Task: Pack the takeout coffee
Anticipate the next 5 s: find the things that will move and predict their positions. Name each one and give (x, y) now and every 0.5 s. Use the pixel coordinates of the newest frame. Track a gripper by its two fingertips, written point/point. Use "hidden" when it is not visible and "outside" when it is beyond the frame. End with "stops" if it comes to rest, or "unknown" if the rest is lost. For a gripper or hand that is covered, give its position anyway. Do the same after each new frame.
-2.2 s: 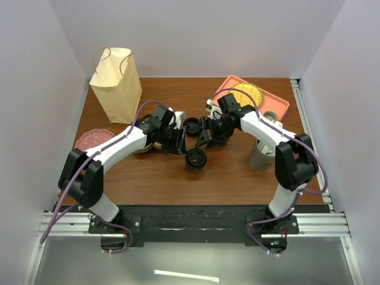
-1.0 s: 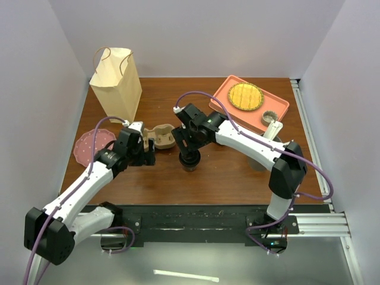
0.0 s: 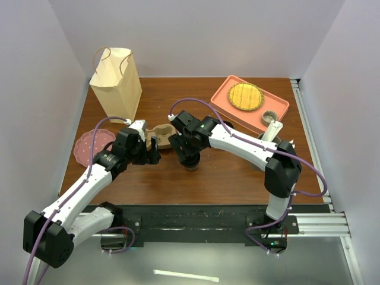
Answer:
dark lidded coffee cup: (190, 159) (191, 159) (192, 158) (192, 158) (193, 158) (221, 156) (233, 153) (236, 153) stops
robot's left gripper: (140, 156)/(159, 157) (140, 156)/(159, 156) (141, 157)/(160, 158) (141, 157)/(160, 158) (141, 157)/(160, 158) (142, 157)/(160, 158) (138, 151)/(158, 151) (125, 96)/(149, 92) (107, 76)/(129, 74) (111, 76)/(125, 75) (122, 65)/(122, 65)
robot's right gripper: (182, 158)/(197, 150) (183, 158)/(199, 149) (184, 157)/(200, 148) (185, 159)/(201, 150) (187, 159)/(201, 151) (216, 156)/(231, 152) (225, 153)/(243, 150) (221, 137)/(243, 133) (222, 138)/(244, 132) (219, 136)/(241, 130) (218, 135)/(241, 129)

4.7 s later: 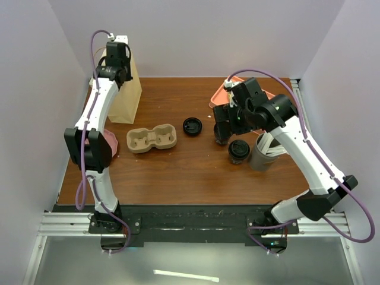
paper bag with handles: (116, 86) (113, 75) (118, 93) (139, 148) (147, 159) (154, 170) (178, 164) (180, 162) (190, 164) (192, 166) (192, 167)
robot's left gripper: (121, 75)/(125, 75) (115, 52)/(115, 52) (111, 60)/(111, 60) (129, 130)/(129, 130) (141, 150)/(141, 150) (160, 158)/(164, 157) (192, 153)/(201, 150) (192, 147)/(205, 146) (189, 124)/(202, 129) (145, 104)/(162, 105) (137, 135)/(150, 131)
robot's right gripper: (219, 135)/(241, 129) (218, 132)/(240, 126) (215, 131)/(236, 125) (215, 139)/(236, 133) (215, 140)/(237, 136) (214, 139)/(235, 136) (206, 131)/(225, 136) (202, 132)/(215, 135) (200, 131)/(202, 131) (199, 127)/(201, 126) (190, 139)/(193, 136)

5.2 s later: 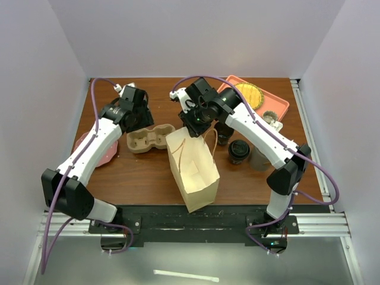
robot's left gripper: (136, 127)/(150, 123) (138, 115)/(151, 117) (143, 131)/(153, 129) (142, 135)/(152, 132) (144, 134)/(153, 131) (144, 136)/(153, 133) (147, 136)/(154, 134) (147, 131)/(152, 130) (147, 131)/(155, 129) (147, 135)/(156, 134) (148, 135)/(155, 134)
robot's right gripper: (191, 135)/(194, 132) (192, 126)/(196, 122) (180, 121)/(195, 112) (193, 119)/(211, 119) (216, 139)/(234, 141) (223, 148)/(240, 150) (220, 148)/(238, 150) (220, 148)/(238, 150) (224, 151)/(242, 153) stops

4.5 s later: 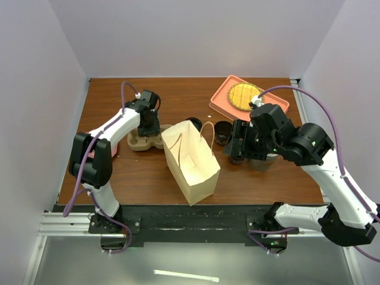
pulp cup carrier: (152, 137) (151, 136) (150, 135) (149, 138) (149, 138) (148, 134) (149, 126) (151, 99) (173, 88) (197, 103) (198, 121)
robot's left gripper: (147, 135)/(156, 134) (148, 135)/(155, 134) (147, 132)/(154, 131) (145, 135)/(153, 135) (145, 136)/(153, 135) (145, 132)/(153, 132) (146, 126)/(153, 125) (146, 98)/(153, 97) (162, 79)/(168, 78) (190, 101)/(194, 103) (193, 115)/(196, 117)
robot's right gripper: (224, 151)/(242, 153) (224, 151)/(242, 153) (226, 156)/(242, 163) (226, 156)/(241, 163) (226, 156)/(241, 163) (226, 156)/(241, 163) (225, 157)/(240, 163) (218, 163)/(232, 169) (215, 164)/(226, 166) (219, 159)/(227, 160) (215, 144)/(230, 145)

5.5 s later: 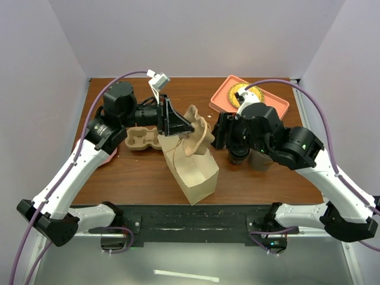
pulp cup carrier: (197, 131) (197, 134) (205, 136) (201, 138) (194, 139) (194, 142) (192, 149) (194, 151) (190, 155) stops
robot's left gripper: (191, 126)/(194, 129) (193, 128)/(195, 131) (202, 129)/(203, 133) (197, 131)/(200, 135) (187, 133)/(191, 137) (188, 137)/(192, 141) (185, 144)/(189, 148) (187, 145)/(191, 149) (182, 150)/(187, 153) (183, 145)/(188, 149) (184, 145)/(189, 148)
robot's right gripper: (207, 138)/(222, 137) (210, 135)/(210, 135) (212, 133)/(212, 133) (213, 132)/(213, 132) (213, 132)/(213, 132) (213, 131)/(213, 131) (213, 130)/(213, 130) (214, 129)/(214, 129) (213, 127)/(213, 127) (209, 128)/(209, 128) (209, 128)/(209, 128)

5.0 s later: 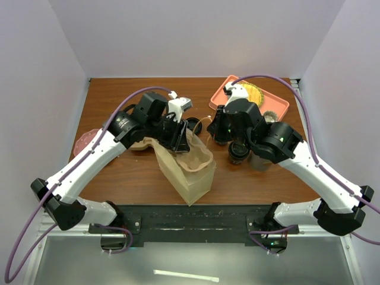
paper bag with handles: (185, 164) (185, 165) (184, 166) (186, 163) (189, 160) (192, 157) (197, 153) (195, 147) (202, 146) stops
pulp cup carrier: (191, 153) (189, 163) (185, 170) (186, 169) (187, 167) (189, 166) (195, 161) (192, 157) (201, 157) stops
robot's left gripper: (184, 146)/(189, 149) (185, 151)/(187, 152) (185, 153)/(188, 155) (187, 136)/(193, 140) (179, 140)/(184, 143) (171, 145)/(171, 145) (179, 141)/(179, 141) (178, 140)/(178, 140) (172, 128)/(183, 128) (164, 98)/(178, 100) (186, 103)/(193, 107)
robot's right gripper: (209, 128)/(209, 128) (209, 127)/(209, 127) (209, 128)/(209, 128) (209, 128)/(209, 128) (209, 124)/(209, 124) (213, 122)/(213, 122) (217, 124)/(217, 124) (217, 120)/(217, 120) (204, 113)/(217, 111) (222, 139)/(237, 142) (217, 151)/(230, 155)

